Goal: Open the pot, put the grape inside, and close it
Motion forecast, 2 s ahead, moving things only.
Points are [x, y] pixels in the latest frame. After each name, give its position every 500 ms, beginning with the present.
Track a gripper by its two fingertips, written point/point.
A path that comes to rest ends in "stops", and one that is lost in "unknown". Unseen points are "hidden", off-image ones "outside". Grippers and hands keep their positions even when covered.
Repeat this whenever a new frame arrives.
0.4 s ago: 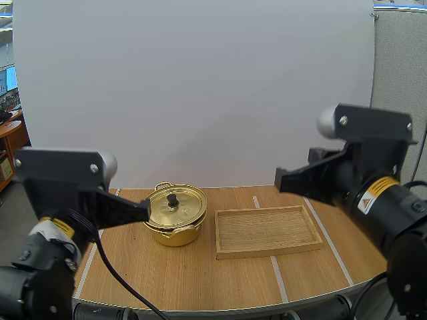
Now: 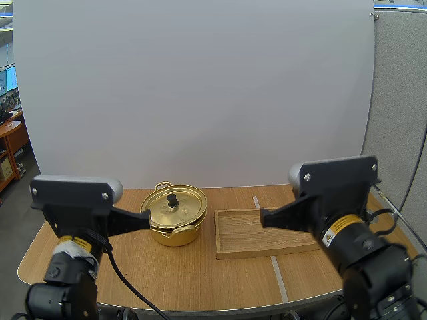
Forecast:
left gripper: [147, 219]/[75, 208] [154, 242]/[84, 229] [161, 256]/[92, 239] stops
right gripper: [263, 218]/[304, 194] [257, 245]/[301, 222] [255, 258]/[299, 235] [254, 265]/[297, 242] [254, 264]/[298, 241]

